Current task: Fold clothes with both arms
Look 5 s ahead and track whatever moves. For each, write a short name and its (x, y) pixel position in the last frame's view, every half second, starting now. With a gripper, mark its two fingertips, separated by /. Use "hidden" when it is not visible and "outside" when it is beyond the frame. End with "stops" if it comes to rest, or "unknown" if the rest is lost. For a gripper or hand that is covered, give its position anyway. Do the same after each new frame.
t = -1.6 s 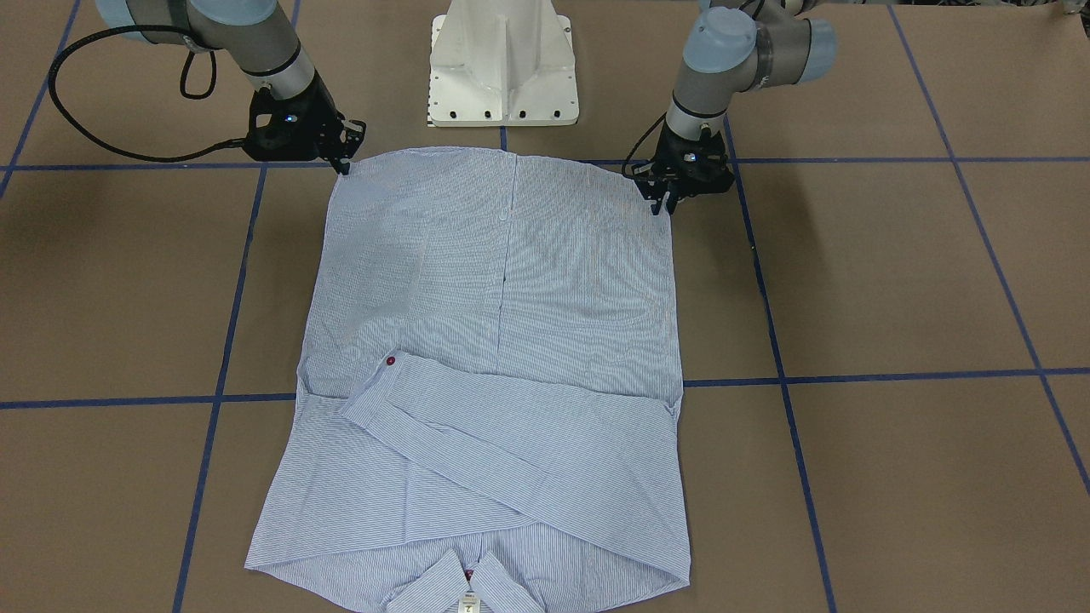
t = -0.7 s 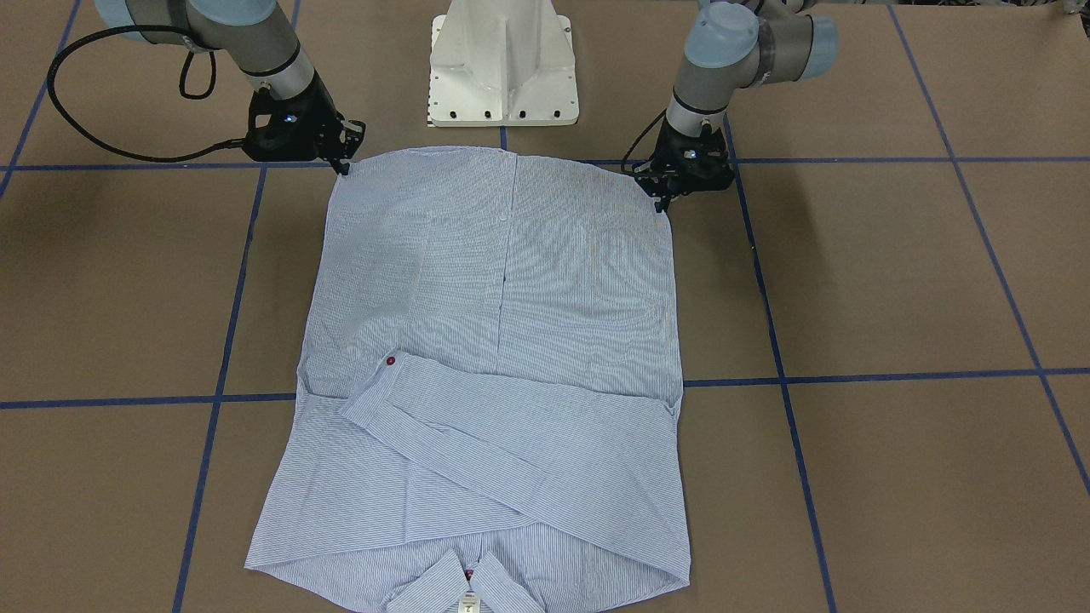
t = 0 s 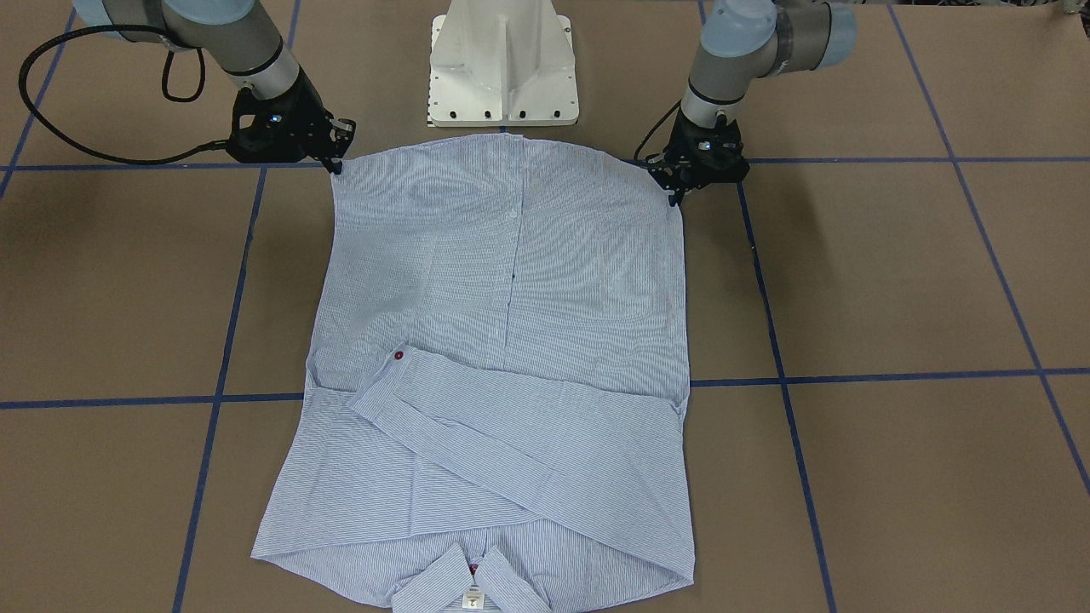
light blue striped shirt: (497, 381) (499, 377) (501, 373) (502, 363) (501, 339) (502, 311) (503, 283) (505, 269) (506, 272) (509, 294) (513, 320)
robot's left gripper: (676, 201)/(675, 201) (676, 190)/(675, 190) (665, 173)/(665, 173) (666, 148)/(665, 148) (662, 129)/(662, 129) (657, 97)/(656, 97) (644, 57)/(643, 57) (640, 32)/(640, 32) (645, 56)/(644, 56) (664, 103)/(664, 103) (669, 159)/(669, 159)
robot's right gripper: (336, 172)/(336, 172) (336, 172)/(335, 172) (334, 154)/(333, 155) (322, 131)/(321, 132) (297, 128)/(296, 128) (278, 109)/(278, 109) (276, 78)/(275, 78) (274, 59)/(273, 59) (268, 101)/(267, 101) (278, 160)/(278, 160) (284, 220)/(283, 220)

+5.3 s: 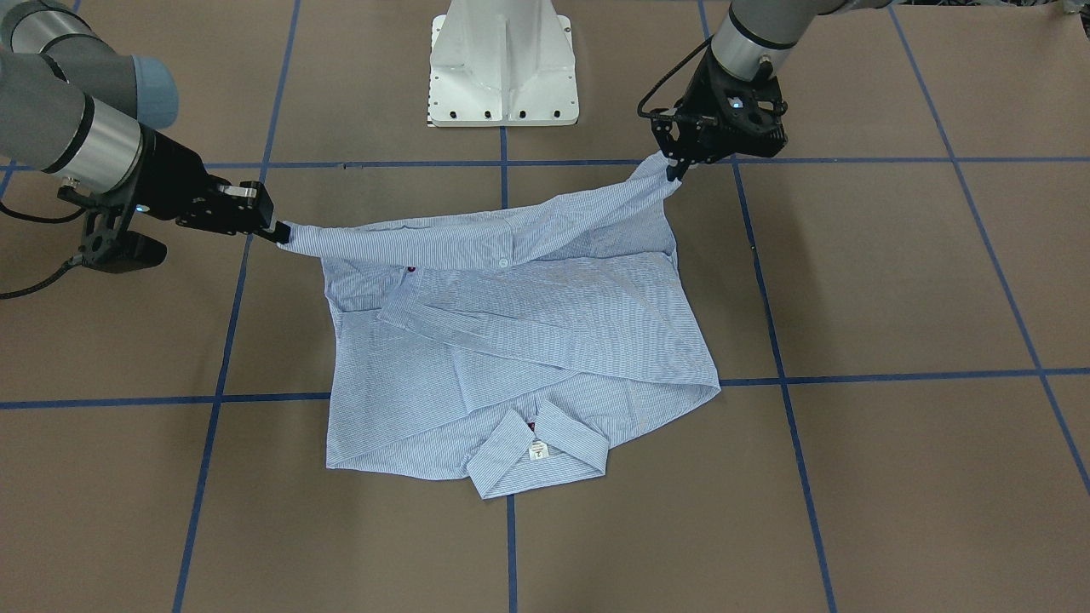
robot's left gripper: (684, 197)/(683, 197) (693, 247)/(692, 247) (697, 291)/(696, 290) (716, 318)/(715, 318) (713, 335)/(712, 335) (711, 335)/(710, 335) (741, 337)/(703, 335) (767, 309)/(702, 306) (765, 299)/(699, 296) (761, 293)/(695, 290) (761, 291)/(695, 288)
robot's right gripper: (290, 254)/(289, 254) (283, 296)/(282, 296) (287, 339)/(286, 339) (300, 377)/(300, 377) (305, 385)/(304, 385) (315, 383)/(314, 383) (326, 382)/(294, 381) (345, 325)/(289, 329) (355, 297)/(302, 301) (351, 295)/(302, 297) (344, 296)/(318, 297)

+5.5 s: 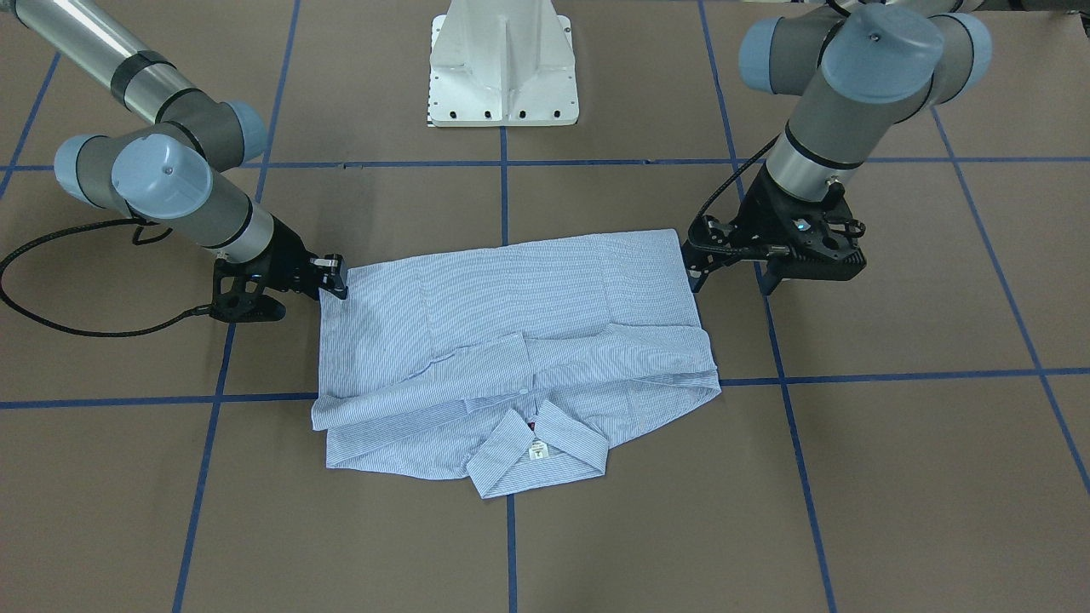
light blue striped shirt: (516, 356) (502, 342) (475, 314) (427, 261) (400, 232) stops
robot's left gripper: (760, 291)/(695, 288) (760, 292)/(697, 289) (762, 289)/(700, 286) (760, 287)/(697, 284) (758, 285)/(695, 282) (726, 251)/(665, 247) (628, 165)/(575, 167) (595, 158)/(549, 167) (593, 179)/(554, 189) (593, 185)/(559, 194) (596, 191)/(563, 200)
robot's right gripper: (337, 294)/(326, 294) (322, 262)/(322, 262) (315, 182)/(315, 182) (294, 104)/(294, 104) (274, 78)/(272, 79) (290, 93)/(252, 105) (283, 120)/(234, 138) (283, 125)/(234, 145) stops

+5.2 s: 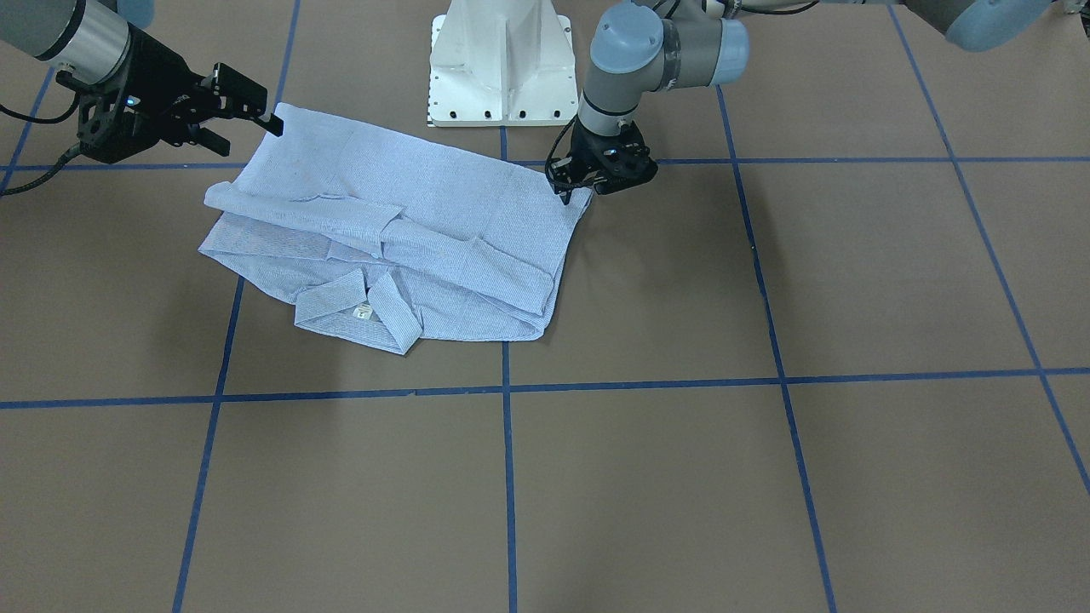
light blue striped shirt: (399, 233) (399, 233) (399, 233) (399, 233) (399, 233) (400, 236) (419, 271) (436, 303) (447, 323) (459, 343) (465, 354)
robot's left gripper: (595, 192)/(565, 201) (595, 194)/(566, 203) (593, 193)/(564, 202) (585, 194)/(566, 200) (573, 194)/(572, 194) (590, 226)/(590, 226) (593, 305)/(592, 305) (580, 404)/(579, 404) (580, 464)/(580, 464) (574, 484)/(572, 485) (592, 475)/(543, 476)
robot's right gripper: (281, 133)/(232, 152) (281, 135)/(231, 154) (277, 139)/(228, 157) (273, 143)/(223, 160) (268, 148)/(218, 164) (266, 153)/(216, 168) (263, 158)/(213, 172) (262, 160)/(212, 174) (261, 161)/(211, 175) (262, 169)/(211, 183) (276, 186)/(223, 200)

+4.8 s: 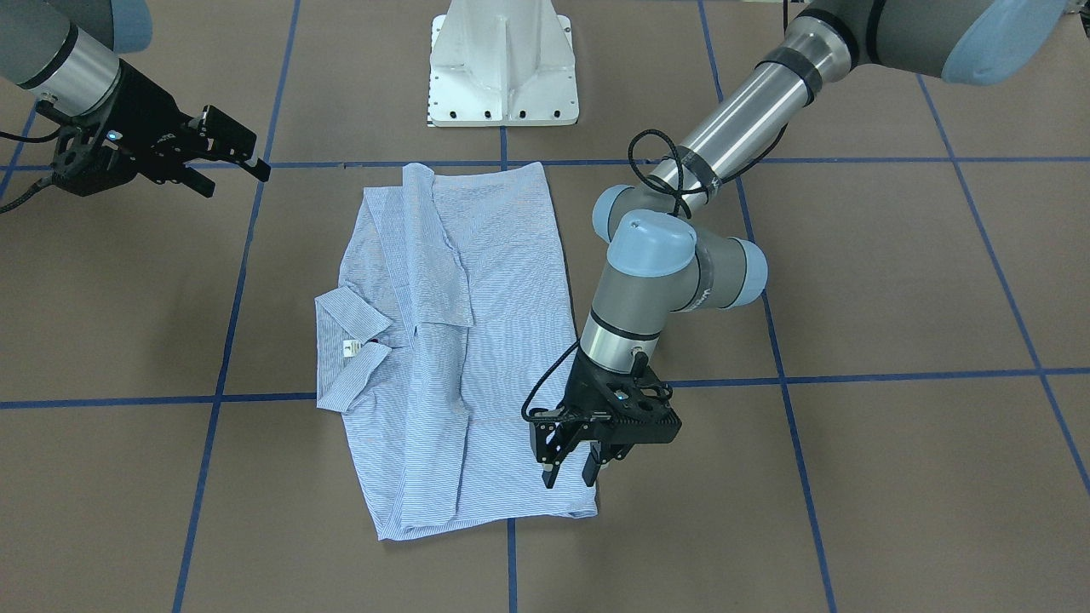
light blue striped shirt: (465, 354) (465, 354) (465, 354) (465, 354) (465, 354) (465, 354) (465, 354) (465, 354) (465, 354) (460, 355) (443, 356)
robot's left gripper: (582, 483)/(554, 484) (622, 444)/(560, 445) (684, 381)/(625, 380) (730, 315)/(673, 311) (733, 306)/(676, 301) (728, 305)/(672, 300) (726, 306)/(670, 301) (715, 303)/(659, 297) (707, 299)/(652, 293) (702, 297)/(647, 291) (694, 294)/(639, 288)
robot's right gripper: (268, 178)/(216, 193) (300, 201)/(243, 213) (376, 227)/(309, 234) (454, 273)/(386, 279) (496, 322)/(432, 326) (491, 334)/(431, 336) (486, 327)/(429, 329) (474, 327)/(418, 328) (463, 329)/(408, 330) (452, 331)/(397, 333) (424, 332)/(366, 334)

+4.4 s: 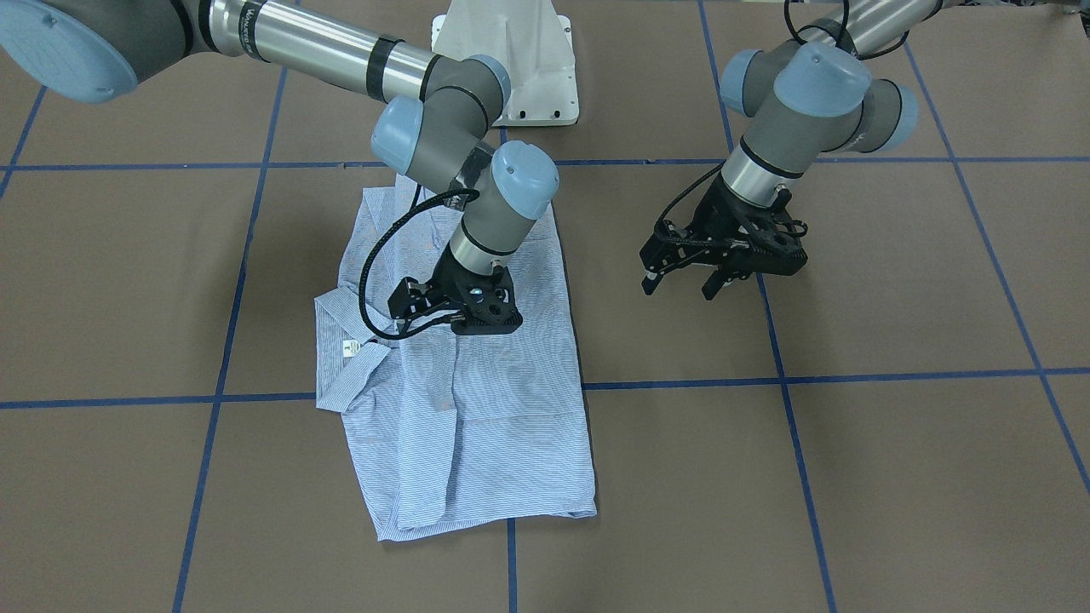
light blue striped shirt: (465, 354) (445, 356) stops
robot's left gripper: (703, 297)/(648, 291) (696, 294)/(642, 289) (692, 293)/(637, 288) (683, 292)/(628, 286) (668, 288)/(613, 282) (660, 286)/(604, 278) (660, 286)/(604, 278) (659, 284)/(603, 276) (656, 283)/(600, 274) stops
robot's right gripper: (456, 330)/(401, 332) (433, 333)/(375, 335) (409, 329)/(350, 332) (373, 337)/(311, 343) (292, 348)/(225, 356) (261, 362)/(189, 373) (318, 379)/(246, 398) (352, 403)/(284, 425) (352, 410)/(286, 432) (325, 425)/(257, 447) (276, 451)/(201, 474)

